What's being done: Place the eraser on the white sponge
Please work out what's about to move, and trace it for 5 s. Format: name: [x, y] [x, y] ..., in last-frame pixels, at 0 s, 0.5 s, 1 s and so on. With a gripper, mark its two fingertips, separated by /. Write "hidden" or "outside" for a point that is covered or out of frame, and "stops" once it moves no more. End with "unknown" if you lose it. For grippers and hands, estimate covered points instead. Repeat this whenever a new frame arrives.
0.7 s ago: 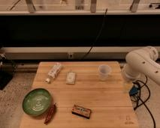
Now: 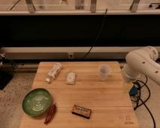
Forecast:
robot's right gripper: [124, 93]/[120, 75] [124, 93]/[120, 75] [123, 94]/[118, 76] [116, 97]/[110, 79] [109, 100]/[102, 82] [105, 103]/[97, 86] [102, 108]/[94, 91] [101, 111]/[92, 94] [98, 114]/[89, 97] [96, 118]/[87, 100] [96, 121]/[86, 103]

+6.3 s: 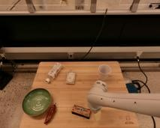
orange and black eraser: [82, 112] [82, 112] [82, 111] [82, 111] [82, 110] [82, 110] [82, 109] [82, 106] [82, 102] [82, 99] [82, 96]
robot's right gripper: [96, 121]/[87, 104] [94, 122]/[86, 104] [88, 123]/[81, 104] [85, 123]/[79, 104] [84, 118]/[80, 108] [83, 113]/[82, 111] [84, 111]/[83, 108] [85, 108]/[84, 105] [86, 103]/[85, 101] [87, 98]/[87, 97] [88, 95]/[88, 93]

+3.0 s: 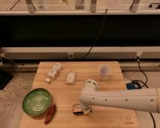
orange and black eraser: [82, 109] [82, 106] [82, 102] [82, 99] [82, 96] [82, 93] [81, 89] [81, 86] [81, 83] [81, 79] [81, 76]
robot's right gripper: [84, 111]/[83, 108] [85, 108]/[84, 105] [86, 103]/[85, 101] [87, 98]/[87, 97] [88, 95]/[88, 93] [89, 90]/[88, 89] [87, 87]/[87, 85] [85, 84]/[84, 83] [84, 82]/[83, 81] [83, 80]/[82, 78] [81, 78]/[81, 76]

